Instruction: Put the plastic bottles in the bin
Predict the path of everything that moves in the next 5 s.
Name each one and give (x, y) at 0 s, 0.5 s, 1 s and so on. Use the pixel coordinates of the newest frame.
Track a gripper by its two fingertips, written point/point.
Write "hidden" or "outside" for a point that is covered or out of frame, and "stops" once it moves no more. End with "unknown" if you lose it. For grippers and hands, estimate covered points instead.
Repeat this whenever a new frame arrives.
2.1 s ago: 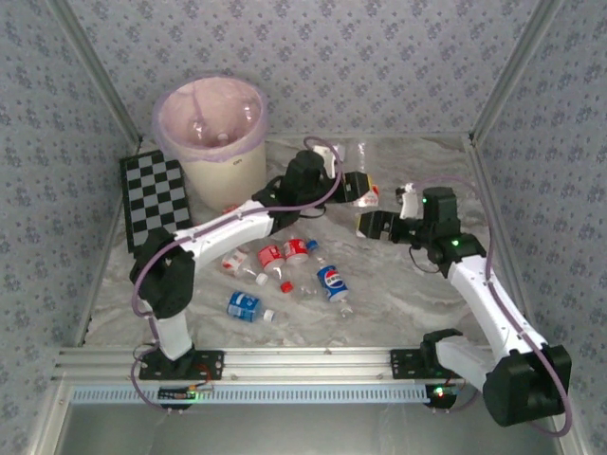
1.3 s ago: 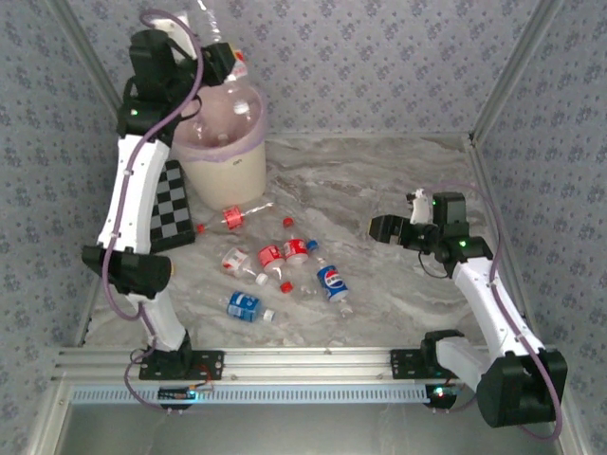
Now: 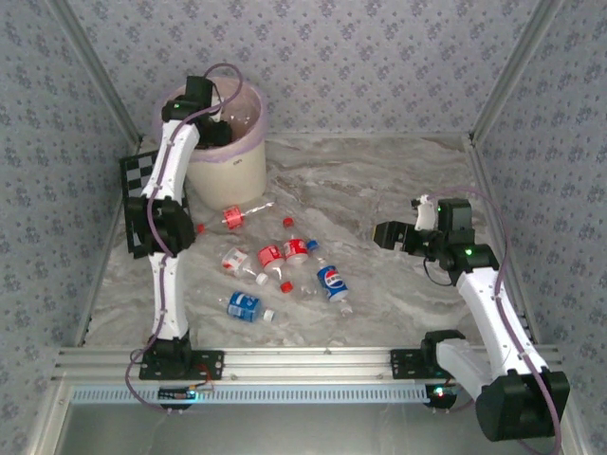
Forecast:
Pepsi bottle with blue cap: (331, 281) (331, 281) (331, 281) (332, 280) (335, 278) (362, 244) (361, 226) (352, 214) (343, 203) (348, 198) (304, 169)
left gripper: (232, 135)/(228, 127) (236, 134)/(230, 124) (239, 133)/(233, 121) (234, 126)/(229, 115) (226, 132)/(219, 122) (250, 162)/(240, 153) (282, 180)/(272, 172) (315, 195)/(306, 187) (347, 209)/(340, 202) (350, 206)/(343, 198) (309, 176)/(302, 169)
right gripper: (373, 237)/(381, 225) (361, 249)/(369, 236) (349, 260)/(356, 248) (335, 287)/(342, 271) (336, 298)/(345, 283) (357, 270)/(366, 257) (355, 255)/(364, 244) (346, 246)/(355, 236) (337, 237)/(346, 227) (340, 237)/(350, 225) (344, 234)/(353, 222)

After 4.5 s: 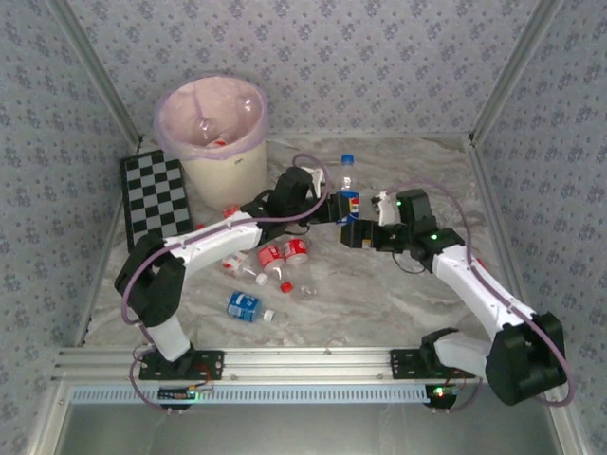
cream bin with purple liner: (214, 142) (214, 142) (214, 142) (214, 142) (220, 139) (225, 137) (230, 135) (235, 135) stops
clear white-capped bottle with red and white label: (211, 137) (211, 137) (211, 137) (211, 137) hidden hidden hidden (229, 130) stops
Pepsi bottle with blue cap: (348, 198) (304, 169) (260, 141) (216, 112) (227, 120) (238, 128) (245, 130) (250, 129) stops
left gripper: (350, 206)/(343, 198) (309, 176)/(302, 169) (267, 147)/(261, 140) (226, 118)/(220, 111) (237, 123)/(230, 116) (248, 128)/(241, 121) (254, 128)/(247, 121) (258, 126)/(251, 116) (253, 147)/(246, 138) (246, 175)/(238, 167) (270, 201)/(259, 193)
right gripper: (340, 237)/(350, 225) (344, 234)/(353, 222) (348, 231)/(357, 219) (352, 228)/(360, 216) (348, 232)/(356, 220) (344, 236)/(352, 223) (330, 253)/(337, 240) (309, 281)/(315, 266) (301, 286)/(307, 271) (296, 286)/(304, 272) (307, 279)/(315, 266)

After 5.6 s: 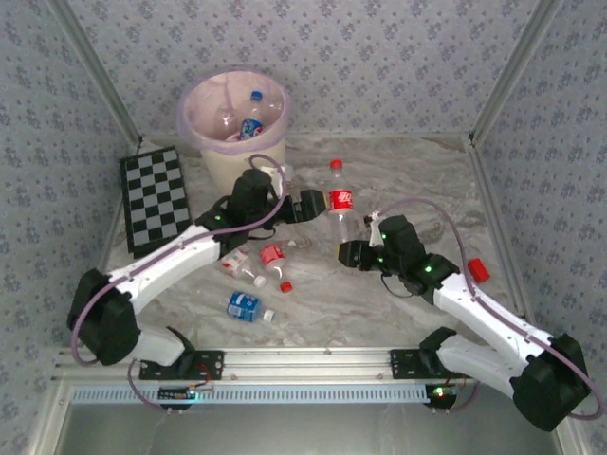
cream bin with purple liner: (236, 135) (236, 135) (236, 135) (236, 135) (235, 135) (232, 140) (235, 149) (240, 148) (242, 149) (249, 152) (249, 152)
Pepsi bottle with blue cap: (250, 129) (250, 129) (250, 129) (250, 129) (249, 130) (245, 134) (250, 142) (255, 143) (258, 143) stops
Coca-Cola bottle with red cap: (341, 209) (340, 204) (340, 198) (297, 149) (212, 72) (216, 110) (230, 132) (235, 137) stops
red-label cola bottle with red cap: (271, 253) (268, 256) (269, 255) (270, 254) (270, 255) (271, 260) (276, 269) (281, 266) stops
left gripper: (327, 202)/(318, 193) (342, 200)/(334, 192) (346, 198)/(339, 191) (306, 153)/(298, 146) (226, 83)/(216, 76) (227, 117)/(220, 108) (240, 137)/(235, 128) (247, 146)/(241, 136) (252, 147)/(245, 137) (261, 139)/(254, 127) (252, 146)/(245, 135)
right gripper: (338, 255)/(347, 245) (335, 252)/(344, 242) (333, 252)/(342, 241) (336, 251)/(344, 237) (346, 246)/(353, 233) (343, 240)/(350, 227) (339, 234)/(348, 221) (338, 229)/(346, 216) (338, 227)/(346, 213) (330, 236)/(338, 221) (299, 269)/(306, 253)

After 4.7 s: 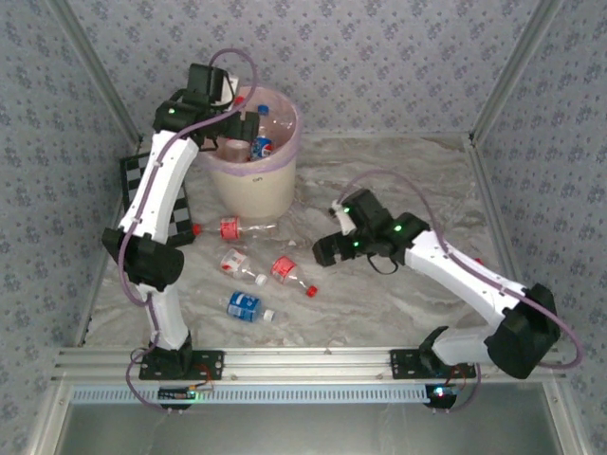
red-label cola bottle with red cap: (281, 266) (281, 266) (297, 257) (324, 242) (344, 226) (334, 213) (328, 208) (279, 136) (244, 98) (246, 123) (251, 128)
left gripper: (259, 126)/(252, 115) (248, 159)/(240, 148) (254, 175)/(244, 165) (271, 182)/(260, 171) (298, 191)/(285, 180) (334, 202)/(322, 193) (340, 202)/(328, 195) (293, 135)/(281, 128) (260, 95)/(249, 88) (263, 114)/(255, 105) (270, 117)/(262, 108)
right gripper: (316, 258)/(321, 242) (287, 276)/(296, 261) (293, 274)/(303, 260) (320, 259)/(331, 247) (341, 245)/(352, 234) (332, 237)/(345, 224) (325, 236)/(346, 219) (330, 243)/(356, 224) (337, 249)/(365, 230) (340, 251)/(367, 234) (340, 252)/(367, 235)

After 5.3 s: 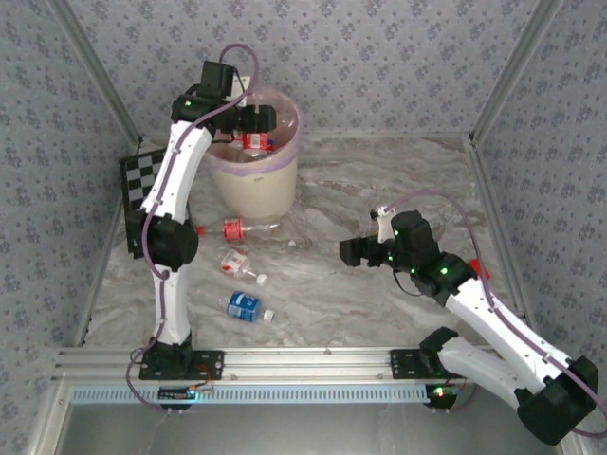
blue-label water bottle with white cap: (236, 303) (236, 303) (236, 303) (236, 303) (242, 293) (284, 251) (338, 197) (337, 182) (332, 164) (326, 146) (246, 90)
left gripper: (276, 118)/(267, 108) (258, 123)/(250, 112) (221, 152)/(211, 141) (198, 171)/(187, 159) (198, 167)/(186, 156) (224, 160)/(210, 151) (294, 161)/(279, 154) (341, 161)/(329, 154) (337, 137)/(324, 130) (332, 113)/(319, 106) (251, 57)/(237, 50)
right gripper: (340, 252)/(366, 236) (327, 258)/(348, 240) (282, 291)/(298, 274) (247, 320)/(259, 301) (249, 314)/(260, 296) (288, 275)/(302, 259) (335, 227)/(356, 211) (334, 219)/(359, 203) (332, 223)/(360, 205) (330, 227)/(360, 207) (348, 241)/(380, 221)

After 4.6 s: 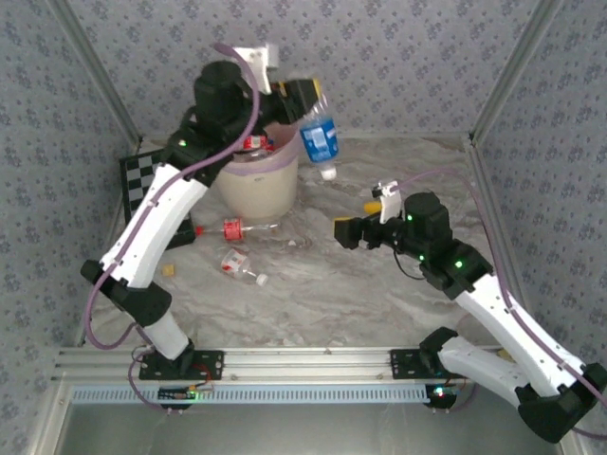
blue-label water bottle with white cap: (316, 126) (229, 82) (219, 118) (223, 126) (226, 134) stops
clear water bottle with white and red label: (230, 261) (230, 261) (230, 261) (230, 261) (230, 261) (230, 261) (230, 261) (230, 261) (230, 261) (253, 242) (284, 217)
left gripper: (319, 89)/(305, 83) (234, 49)/(220, 42) (234, 93)/(226, 82) (237, 102)/(230, 90) (242, 108)/(235, 96) (235, 135)/(226, 124) (225, 170)/(214, 160) (213, 202)/(201, 192) (208, 214)/(196, 204) (215, 201)/(199, 194) (238, 187)/(220, 182)
right gripper: (335, 228)/(365, 208) (351, 244)/(383, 225) (358, 255)/(391, 235) (353, 259)/(384, 237) (346, 264)/(374, 242) (304, 272)/(325, 253) (255, 282)/(272, 263) (234, 287)/(248, 268) (235, 285)/(247, 269) (262, 267)/(273, 253) (295, 248)/(309, 233)

